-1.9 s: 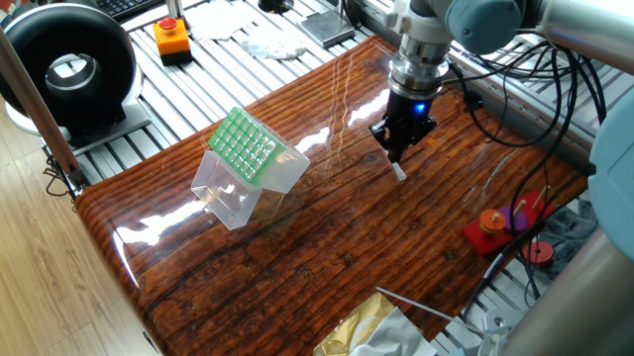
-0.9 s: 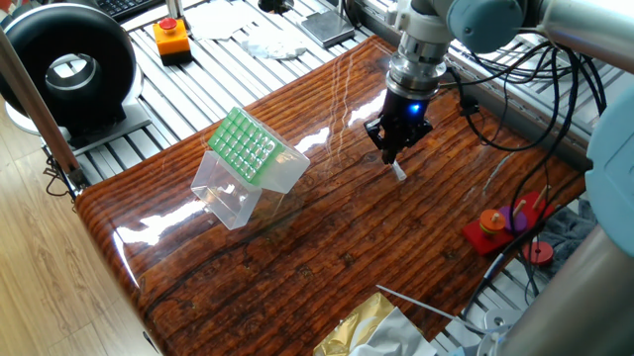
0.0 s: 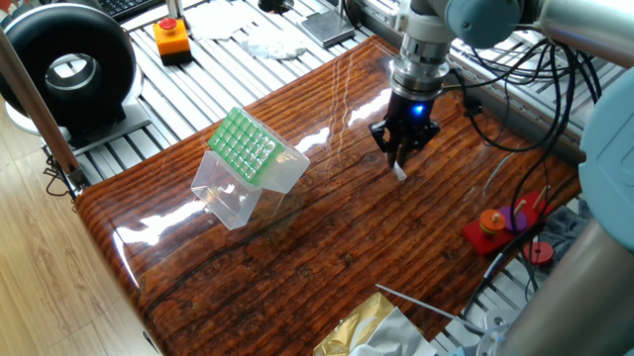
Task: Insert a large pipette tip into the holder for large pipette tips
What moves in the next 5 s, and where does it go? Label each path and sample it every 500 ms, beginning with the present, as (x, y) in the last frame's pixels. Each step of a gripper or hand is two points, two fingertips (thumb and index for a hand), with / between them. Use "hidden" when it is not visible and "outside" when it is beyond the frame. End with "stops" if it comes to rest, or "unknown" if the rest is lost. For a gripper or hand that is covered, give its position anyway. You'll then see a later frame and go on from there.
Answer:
gripper: (391, 165)/(402, 164) (396, 167)/(407, 167) (397, 167)/(408, 166) (386, 156)/(395, 155) (384, 139)/(384, 139) (384, 131)/(384, 131) (386, 133)/(386, 133) (387, 136)/(387, 136) (386, 138)/(386, 138) (387, 131)/(387, 131) (393, 128)/(394, 127)

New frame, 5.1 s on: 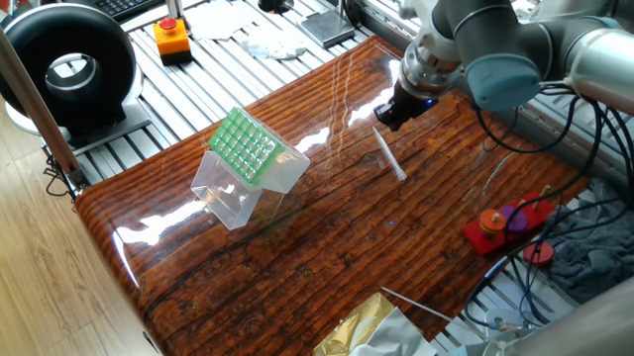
gripper: (394, 128)/(395, 128) (398, 130)/(398, 130) (401, 133)/(402, 133) (414, 140)/(414, 140) (418, 149)/(419, 149) (412, 154)/(413, 154) (404, 150)/(404, 149) (402, 152)/(402, 152) (405, 158)/(406, 158) (404, 162)/(405, 162) (402, 166)/(410, 165)

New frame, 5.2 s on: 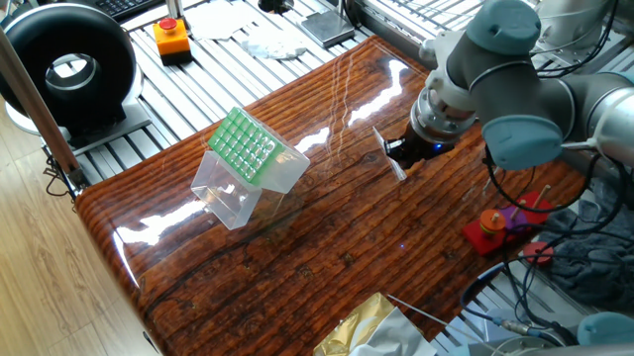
gripper: (401, 165)/(412, 164) (398, 164)/(414, 162) (393, 157)/(407, 156) (388, 151)/(400, 150) (391, 154)/(404, 153) (392, 159)/(406, 158) (389, 163)/(403, 162) (392, 164)/(405, 163) (393, 166)/(407, 165) stops

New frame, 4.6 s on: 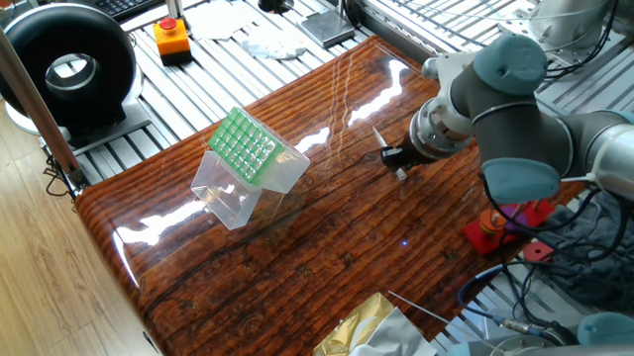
large translucent pipette tip: (390, 155) (394, 155) (397, 154) (400, 150) (398, 144) (395, 139) (394, 144) (400, 154) (407, 157) (405, 154) (402, 150)
clear pipette tip box with green rack and hinged lid: (248, 166) (248, 166) (248, 166) (248, 166) (255, 159) (268, 146) stops
human hand: outside outside outside outside (197, 176)/(197, 201) (214, 158)/(213, 188) outside outside outside outside outside
gripper: (394, 167)/(408, 166) (397, 168)/(406, 167) (403, 168)/(406, 168) (406, 162)/(408, 162) (407, 153)/(408, 153) (405, 148)/(406, 148) (399, 150)/(399, 150) (408, 162)/(409, 162) (419, 164)/(419, 164) (414, 161)/(415, 160) (411, 158)/(411, 158)

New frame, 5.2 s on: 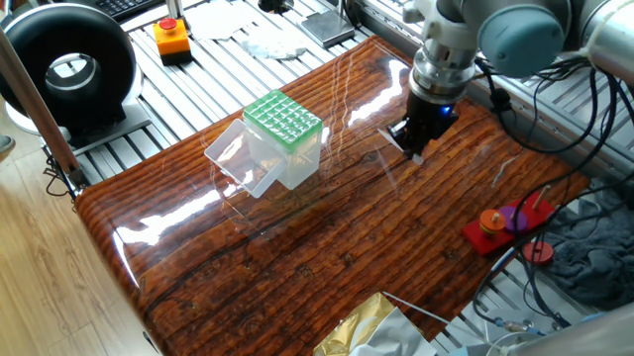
large translucent pipette tip: (402, 147) (399, 141) (392, 136) (391, 132) (389, 119) (382, 111) (373, 105) (369, 95) (350, 95) (339, 94) (332, 90)
gripper: (411, 155)/(412, 155) (408, 146)/(409, 146) (401, 145)/(401, 144) (397, 141)/(397, 140) (395, 126)/(396, 125) (385, 117)/(385, 117) (381, 112)/(382, 112) (383, 105)/(384, 104) (367, 107)/(368, 106) (353, 104)/(354, 104) (342, 98)/(343, 98)

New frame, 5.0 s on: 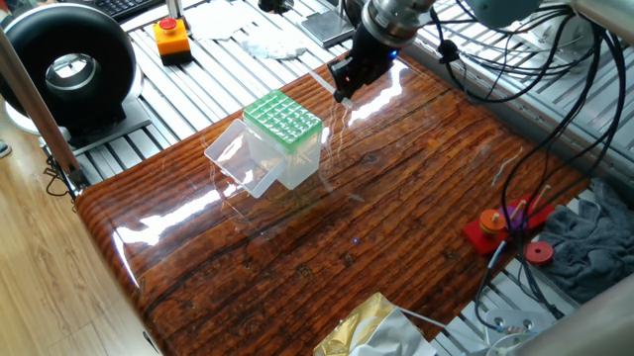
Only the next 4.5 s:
large translucent pipette tip: (332, 90) (330, 89) (337, 83) (331, 67) (322, 49) (303, 39) (281, 25) (267, 19) (259, 21) (252, 22)
gripper: (342, 98)/(342, 98) (339, 97)/(339, 97) (346, 90)/(347, 90) (347, 69)/(347, 69) (333, 51)/(334, 51) (313, 43)/(313, 43) (288, 23)/(289, 23) (272, 12)/(272, 12) (261, 7)/(261, 7) (266, 19)/(267, 20)

